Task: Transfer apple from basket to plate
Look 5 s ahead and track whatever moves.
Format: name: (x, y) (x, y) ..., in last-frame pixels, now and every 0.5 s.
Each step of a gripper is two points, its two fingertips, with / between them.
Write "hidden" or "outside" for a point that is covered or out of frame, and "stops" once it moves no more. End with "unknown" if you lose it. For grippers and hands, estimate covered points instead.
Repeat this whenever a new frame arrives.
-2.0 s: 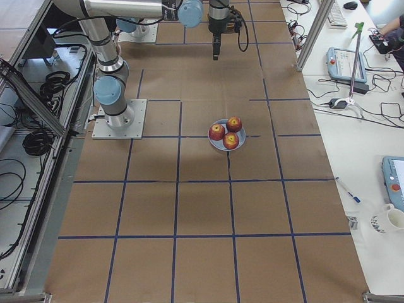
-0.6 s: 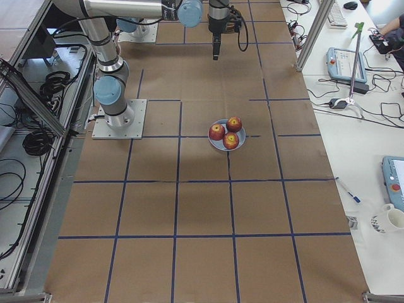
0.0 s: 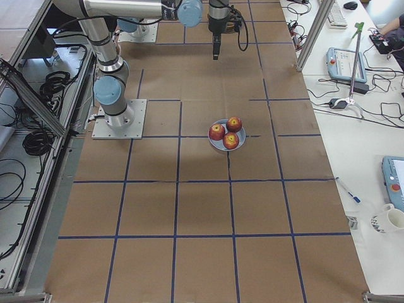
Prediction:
robot's left gripper: outside (216, 1)/(212, 9) (225, 7)/(220, 15) (229, 12)/(223, 20) (229, 17)/(223, 24) (227, 20)/(222, 26) (229, 19)/(226, 23) (232, 24)/(230, 29) (233, 41)/(232, 48) (229, 59)/(229, 66) (228, 63)/(228, 69)

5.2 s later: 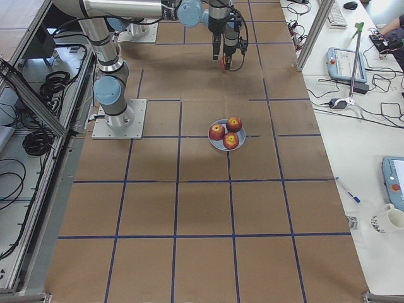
robot's left gripper: (228, 63)/(227, 69) (228, 62)/(228, 70) (230, 54)/(230, 65) (226, 16)/(225, 26) outside outside outside outside stops
robot's right gripper: (216, 47)/(215, 59) (216, 47)/(215, 59) (216, 47)/(215, 59) (216, 47)/(215, 59) (217, 47)/(217, 59) (222, 40)/(221, 51) (227, 37)/(226, 47) (229, 49)/(228, 59) (228, 58)/(227, 68) (226, 63)/(225, 71) (232, 59)/(231, 65)

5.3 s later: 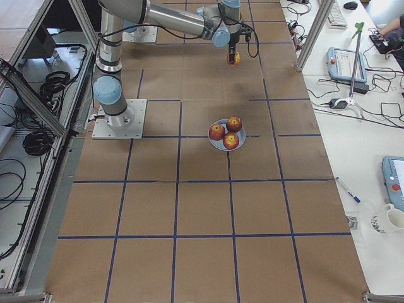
red-yellow apple: (233, 59) (228, 86) (228, 102) (229, 116) (229, 122) stops
robot's right gripper: (233, 59)/(233, 66) (227, 86)/(228, 94) (224, 110)/(226, 119) (227, 118)/(229, 127) (228, 121)/(230, 130) (228, 119)/(231, 132) (232, 107)/(236, 121) (225, 72)/(228, 86) (214, 50)/(215, 63) (213, 47)/(214, 60) (213, 47)/(214, 59)

